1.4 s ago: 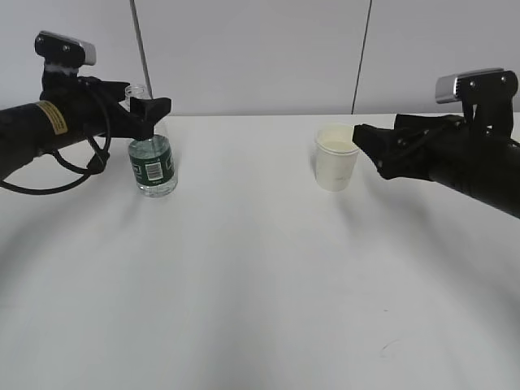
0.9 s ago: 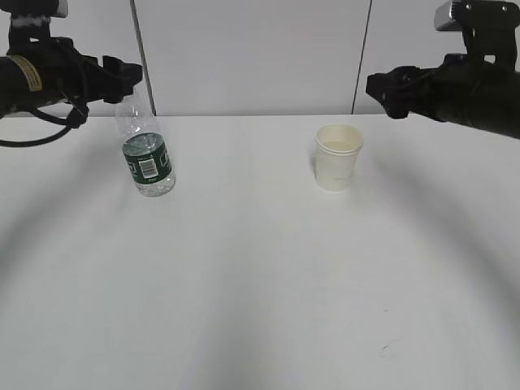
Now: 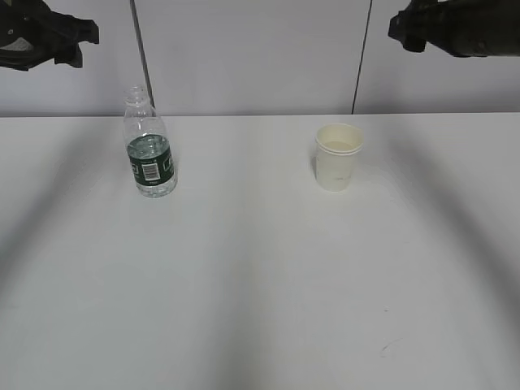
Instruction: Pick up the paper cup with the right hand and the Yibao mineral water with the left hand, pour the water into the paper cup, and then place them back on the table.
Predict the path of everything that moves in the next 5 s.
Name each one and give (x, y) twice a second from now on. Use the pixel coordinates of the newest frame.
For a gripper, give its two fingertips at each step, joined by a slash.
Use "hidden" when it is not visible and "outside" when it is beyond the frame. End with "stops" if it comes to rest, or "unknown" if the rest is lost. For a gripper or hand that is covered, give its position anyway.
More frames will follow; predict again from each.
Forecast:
robot's left gripper: (38, 58)/(75, 56) (34, 80)/(72, 79) (37, 90)/(73, 89) (13, 123)/(52, 124) (8, 114)/(48, 113) (6, 105)/(45, 103) (4, 111)/(43, 109) outside/(14, 157) outside outside outside
robot's right gripper: (393, 31)/(435, 33) (393, 32)/(435, 33) (403, 18)/(446, 15) (422, 25)/(468, 22) (440, 48)/(488, 43) (458, 87)/(509, 78) (468, 148)/(517, 141) (460, 144)/(510, 140) (485, 122)/outside outside outside

